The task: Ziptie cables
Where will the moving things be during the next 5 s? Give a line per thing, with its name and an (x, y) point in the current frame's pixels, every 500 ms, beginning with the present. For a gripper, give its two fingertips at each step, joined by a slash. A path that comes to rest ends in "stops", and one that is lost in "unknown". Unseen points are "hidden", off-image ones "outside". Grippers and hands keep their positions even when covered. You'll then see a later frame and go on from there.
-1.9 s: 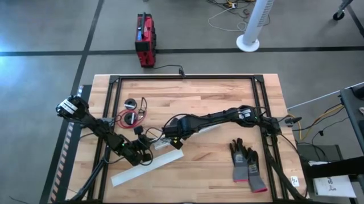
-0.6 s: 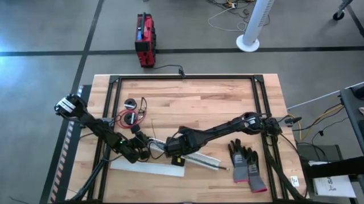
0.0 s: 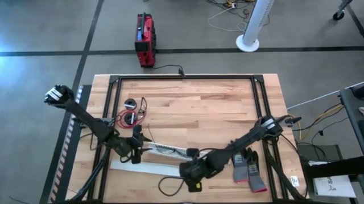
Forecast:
left gripper: (152, 141)/(152, 149) (163, 144)/(162, 151) (173, 147)/(172, 152) (177, 149)/(176, 153) (177, 149)/(176, 152) (177, 149)/(176, 152) (177, 149)/(176, 152) (177, 148)/(176, 151) (172, 146)/(171, 149) (174, 146)/(174, 149) (177, 145)/(176, 148)
right gripper: (183, 163)/(184, 170) (182, 159)/(182, 165) (180, 156)/(180, 161) (178, 154)/(178, 158) (177, 153)/(177, 156) (177, 153)/(177, 156) (177, 154)/(177, 157) (180, 153)/(180, 156) (205, 150)/(204, 157) (207, 152)/(206, 157) (209, 154)/(208, 158)

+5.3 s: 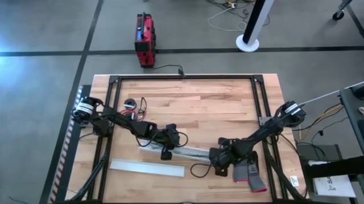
left gripper: (179, 145)/(178, 148) (179, 144)/(178, 147) (179, 143)/(178, 146) (171, 144)/(170, 147) (163, 144)/(163, 148) (156, 144)/(156, 149) (150, 145)/(149, 149) (146, 146)/(145, 149) (147, 147)/(147, 150) (148, 148)/(148, 151) (150, 149)/(149, 152)
right gripper: (210, 155)/(210, 158) (206, 155)/(206, 159) (209, 153)/(208, 156) (197, 151)/(197, 154) (185, 148)/(185, 152) (178, 147)/(178, 150) (179, 147)/(179, 150) (179, 147)/(179, 150) (176, 147)/(176, 150) (173, 147)/(173, 151) (171, 147)/(171, 151)

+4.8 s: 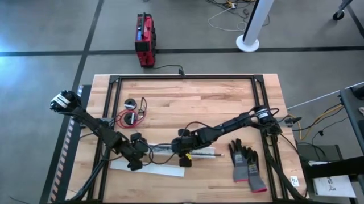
white slotted cable duct: (179, 151) (182, 150) (185, 150) (186, 150) (186, 149) (186, 148) (186, 148) (185, 147) (185, 140) (184, 136) (184, 134)
black cable bundle: (183, 151) (184, 150) (185, 149) (185, 149) (184, 148) (184, 147) (184, 147) (184, 146) (184, 140) (184, 136) (184, 135)
left gripper: (149, 149)/(148, 152) (151, 149)/(151, 152) (154, 149)/(153, 152) (154, 149)/(154, 152) (154, 149)/(154, 151) (154, 148)/(154, 151) (154, 148)/(153, 151) (154, 147)/(153, 150) (155, 144)/(155, 147) (153, 145)/(153, 149) (148, 148)/(150, 155)
right gripper: (172, 147)/(172, 151) (171, 147)/(171, 150) (170, 147)/(170, 150) (169, 147)/(169, 151) (166, 146)/(166, 149) (166, 145)/(166, 149) (167, 145)/(167, 148) (169, 146)/(170, 150) (178, 152)/(179, 158) (178, 158)/(179, 165) (172, 162)/(174, 171)

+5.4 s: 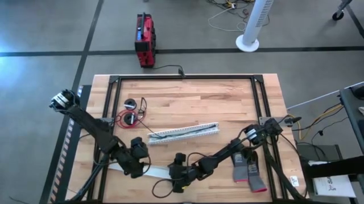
flat white duct cover: (145, 170) (150, 170) (153, 170) (152, 170) (156, 169) (158, 164) (159, 163) (160, 164) (154, 170) (149, 171) (147, 156)
left gripper: (144, 151)/(148, 160) (150, 151)/(153, 158) (156, 151)/(159, 157) (164, 154)/(163, 162) (164, 160)/(162, 169) (166, 164)/(163, 173) (167, 165)/(164, 173) (168, 165)/(163, 173) (166, 163)/(166, 170) (165, 161)/(166, 165) (166, 152)/(166, 155)
right gripper: (168, 166)/(169, 175) (173, 164)/(174, 174) (177, 163)/(178, 171) (179, 160)/(182, 168) (179, 158)/(182, 163) (180, 153)/(182, 157) (180, 152)/(182, 156) (179, 152)/(182, 156) (179, 154)/(182, 163) (179, 156)/(183, 165) (185, 152)/(186, 159)

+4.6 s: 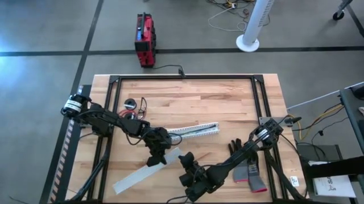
flat white duct cover: (148, 171) (147, 152) (156, 156) (166, 163) (171, 165) (173, 165) (173, 165) (172, 164) (177, 165) (182, 165) (187, 165)
left gripper: (165, 160)/(166, 164) (166, 150)/(166, 153) (179, 155)/(178, 159) (192, 164)/(191, 168) (192, 166)/(191, 172) (173, 164)/(172, 172) (146, 160)/(146, 166) (133, 156)/(134, 161) (138, 159)/(139, 163) (143, 161)/(143, 165) (148, 163)/(148, 167)
right gripper: (179, 156)/(183, 165) (186, 151)/(186, 157) (192, 151)/(191, 158) (197, 152)/(196, 160) (197, 154)/(195, 165) (187, 160)/(185, 174) (172, 163)/(171, 177) (167, 163)/(166, 176) (163, 161)/(162, 174) (160, 159)/(159, 172) (156, 158)/(155, 170)

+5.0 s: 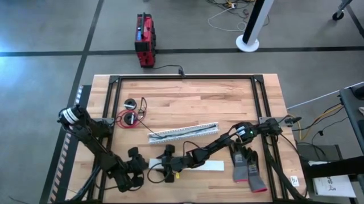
white slotted cable duct: (183, 133) (183, 133) (183, 133) (183, 133) (183, 133) (173, 139) (160, 145) stops
flat white duct cover: (187, 165) (191, 163) (194, 157) (196, 147) (199, 147) (204, 146) (205, 142) (214, 137) (218, 137) stops
black cable bundle: (184, 134) (184, 134) (184, 134) (184, 134) (183, 134) (173, 140) (161, 145) stops
black zip tie: (149, 129) (149, 129) (149, 129) (149, 129) (149, 129) hidden (132, 135) hidden hidden hidden hidden
left gripper: (148, 163)/(148, 167) (150, 161)/(150, 165) (145, 149)/(147, 152) (147, 138)/(151, 145) (152, 139)/(154, 144) (145, 143)/(146, 146) (133, 144)/(134, 147) (149, 137)/(150, 146) (165, 133)/(168, 145) (171, 134)/(174, 146) (176, 136)/(177, 147)
right gripper: (156, 158)/(155, 170) (157, 158)/(156, 169) (159, 153)/(159, 164) (158, 142)/(159, 153) (161, 143)/(162, 154) (165, 143)/(166, 154) (167, 140)/(168, 151) (177, 137)/(178, 148) (182, 136)/(184, 147) stops

